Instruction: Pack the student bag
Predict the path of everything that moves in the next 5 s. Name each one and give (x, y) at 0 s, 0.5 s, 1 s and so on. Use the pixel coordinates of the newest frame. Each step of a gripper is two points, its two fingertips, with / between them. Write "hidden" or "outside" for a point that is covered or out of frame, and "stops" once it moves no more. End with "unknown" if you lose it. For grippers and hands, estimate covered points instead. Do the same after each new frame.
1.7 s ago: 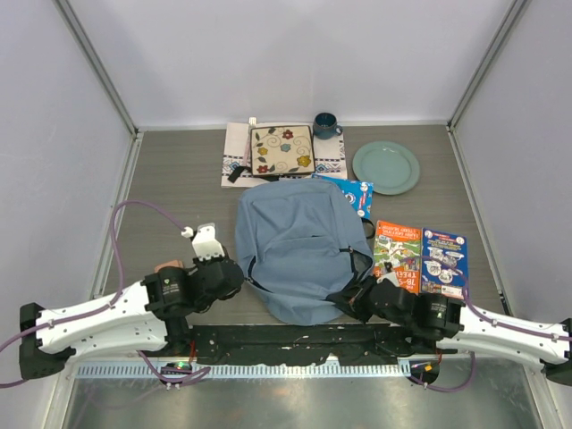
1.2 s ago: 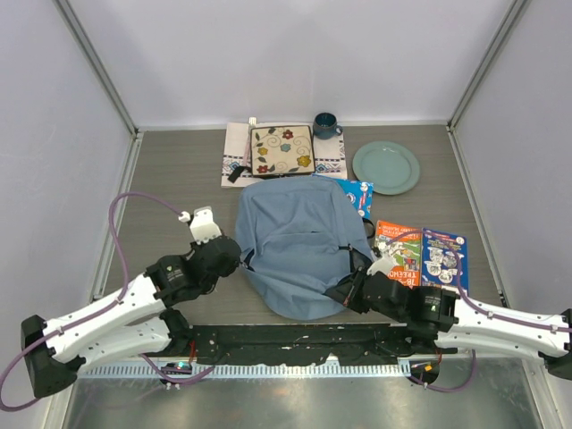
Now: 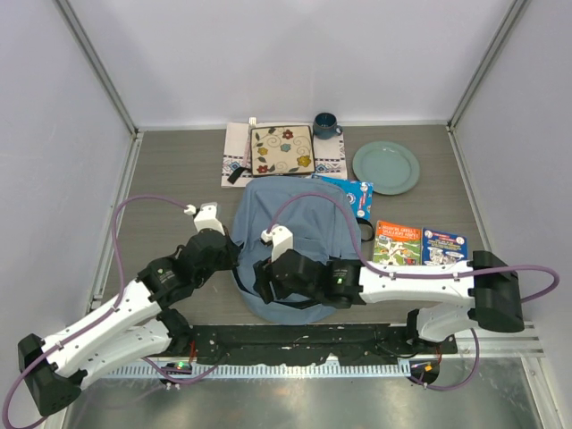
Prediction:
blue-grey backpack: (297, 249) (297, 249) (297, 249) (296, 251) (296, 253) (296, 255) (296, 257) (288, 254) (267, 244) (255, 236) (253, 233)
robot's left gripper: (238, 248)/(238, 248) (237, 247)/(237, 247) (236, 247)/(236, 247) (230, 243)/(230, 243) (231, 237)/(231, 237) (213, 233)/(240, 224) (227, 247)/(255, 239) (242, 256)/(256, 251) (235, 245)/(235, 245) (218, 233)/(219, 232) (189, 245)/(212, 233)
robot's right gripper: (255, 286)/(273, 274) (233, 293)/(250, 279) (248, 286)/(249, 285) (247, 301)/(247, 300) (245, 307)/(246, 307) (256, 278)/(281, 263) (343, 235)/(369, 245) (337, 256)/(349, 261) (321, 244)/(322, 245) (292, 210)/(296, 211) (309, 206)/(330, 209)

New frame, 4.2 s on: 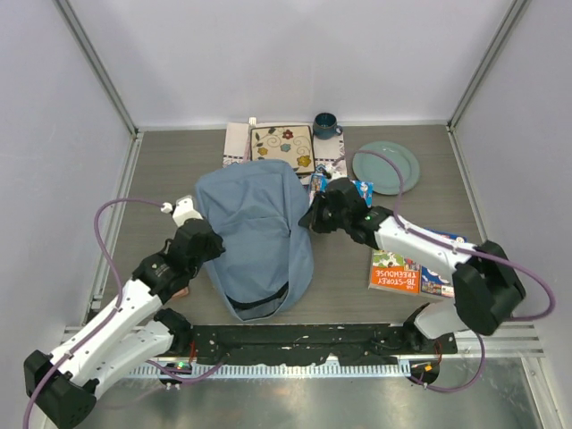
blue-grey backpack: (256, 238) (254, 235) (252, 232) (254, 233) (256, 237) (258, 239) (258, 238) (256, 229) (242, 234) (237, 238) (235, 236)
robot's left gripper: (220, 238)/(220, 238) (207, 236)/(218, 232) (196, 242)/(222, 229) (229, 234)/(255, 229) (253, 259)/(277, 261) (285, 270)/(307, 277) (299, 270)/(299, 270) (272, 194)/(272, 194) (249, 195)/(249, 195) (245, 202)/(268, 201) (280, 195)/(307, 197)
robot's right gripper: (300, 224)/(301, 224) (299, 205)/(319, 208) (308, 207)/(328, 209) (286, 272)/(299, 268) (299, 283)/(311, 284) (305, 275)/(318, 277) (308, 271)/(321, 274) (308, 248)/(323, 249) (286, 233)/(303, 233) (319, 208)/(341, 212) (384, 219)/(409, 237)

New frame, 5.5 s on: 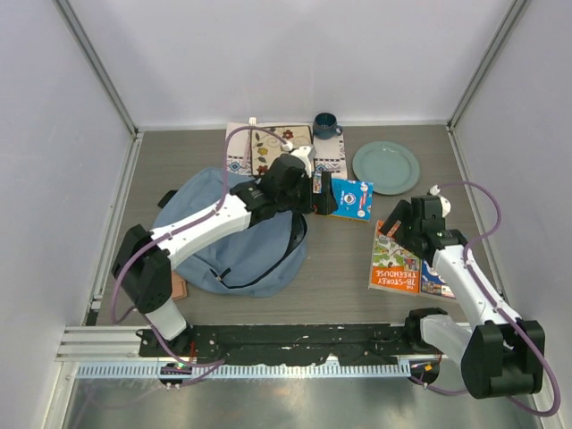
bright blue book with yellow spine: (340, 198) (340, 198) (340, 198) (337, 198) (335, 196) (334, 193) (324, 190) (314, 186) (307, 183) (308, 186) (309, 190)
robot's left gripper: (308, 203)/(336, 205) (298, 177)/(324, 174) (302, 193)/(327, 191) (308, 196)/(331, 194) (307, 195)/(324, 193) (306, 196)/(327, 193) (284, 161)/(312, 156) (253, 213)/(279, 203) (266, 214)/(281, 194) (279, 225)/(289, 202) (285, 211)/(292, 189)
robot's right gripper: (383, 229)/(407, 245) (365, 199)/(385, 212) (360, 191)/(378, 204) (358, 192)/(368, 200) (357, 192)/(363, 197) (354, 190)/(354, 191) (355, 170)/(356, 171) (327, 181)/(328, 181) (320, 179)/(321, 179) (317, 183)/(317, 183) (318, 187)/(318, 187)

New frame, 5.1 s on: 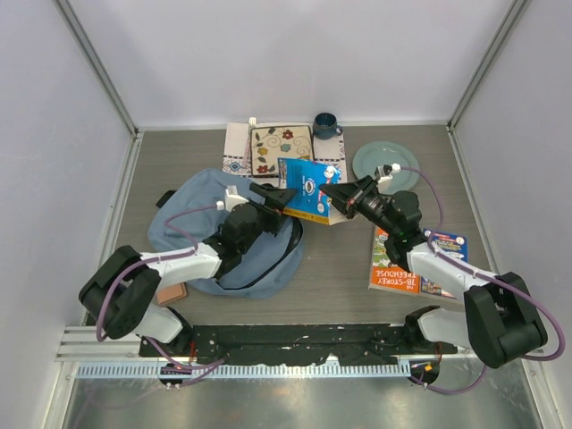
bright blue book with yellow spine: (309, 190) (310, 191) (309, 193) (312, 182) (312, 178) (312, 177) (312, 173) (313, 173) (315, 179) (342, 187) (382, 196)
robot's left gripper: (286, 211)/(293, 189) (287, 195)/(288, 192) (280, 181)/(282, 179) (283, 164)/(285, 162) (284, 162)/(286, 160) (285, 159)/(287, 157) (287, 156)/(289, 153) (288, 156)/(289, 154) (285, 162)/(287, 160) (262, 187)/(286, 176) (275, 222)/(304, 230)
robot's right gripper: (319, 188)/(319, 188) (320, 191)/(320, 192) (341, 206)/(349, 223) (336, 211)/(336, 235) (336, 200)/(332, 226) (325, 196)/(321, 223) (324, 191)/(315, 215) (328, 182)/(320, 193) (325, 183)/(321, 188) (356, 189)/(354, 194) (392, 196)/(395, 202)

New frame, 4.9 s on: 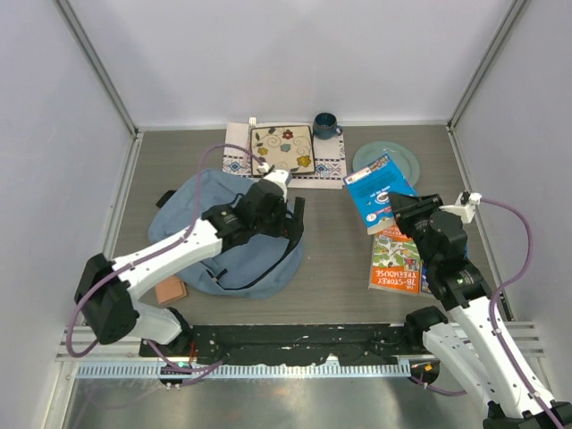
blue-grey backpack: (227, 234) (227, 234) (227, 234) (229, 234) (239, 230) (242, 231) (245, 232) stops
bright blue book with yellow spine: (382, 194) (382, 204) (380, 210) (369, 214) (331, 220) (315, 230) (293, 243) (275, 238) (266, 237) (257, 235) (250, 234)
robot's left gripper: (272, 220)/(302, 227) (274, 229)/(299, 237) (280, 234)/(290, 238) (277, 231)/(279, 232) (274, 197)/(275, 198) (266, 194)/(268, 195) (268, 195)/(270, 196) (274, 192)/(275, 193) (277, 190)/(278, 190) (272, 191)/(273, 191) (270, 190)/(271, 190)
robot's right gripper: (391, 194)/(393, 200) (391, 206)/(395, 212) (387, 207)/(391, 213) (378, 211)/(382, 216) (347, 213)/(350, 217) (331, 218)/(334, 222) (304, 236)/(308, 239) (279, 227)/(283, 231) (252, 215)/(256, 219) (247, 225)/(259, 232) (255, 228)/(273, 239)

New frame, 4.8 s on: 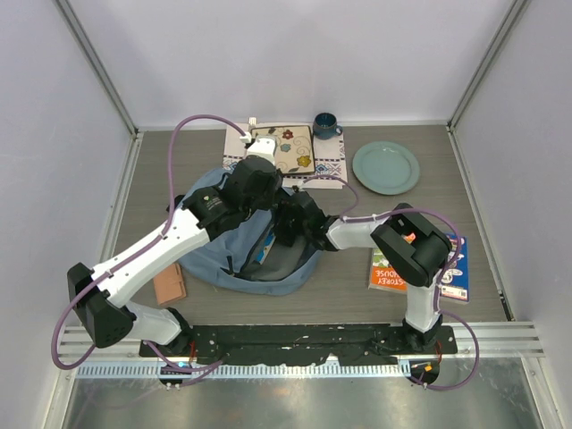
orange Treehouse book: (396, 257) (396, 257) (396, 257) (396, 257) (396, 257) (396, 257) (396, 257) (383, 252) (378, 250) stops
robot's left gripper: (270, 190)/(271, 190) (269, 191)/(270, 191) (271, 193)/(272, 193) (261, 190)/(262, 190) (267, 200)/(278, 201) (293, 204)/(321, 214) (316, 213)/(344, 226) (327, 210)/(356, 222) (333, 220)/(362, 228) (338, 227)/(366, 235) (338, 239)/(365, 243)
robot's right gripper: (251, 227)/(268, 238) (266, 238)/(277, 243) (261, 232)/(264, 233) (266, 226)/(283, 234) (324, 203)/(348, 215) (391, 224)/(415, 246) (400, 245)/(423, 268) (386, 242)/(407, 263) (380, 241)/(401, 262) (389, 234)/(410, 256) (380, 238)/(400, 259)

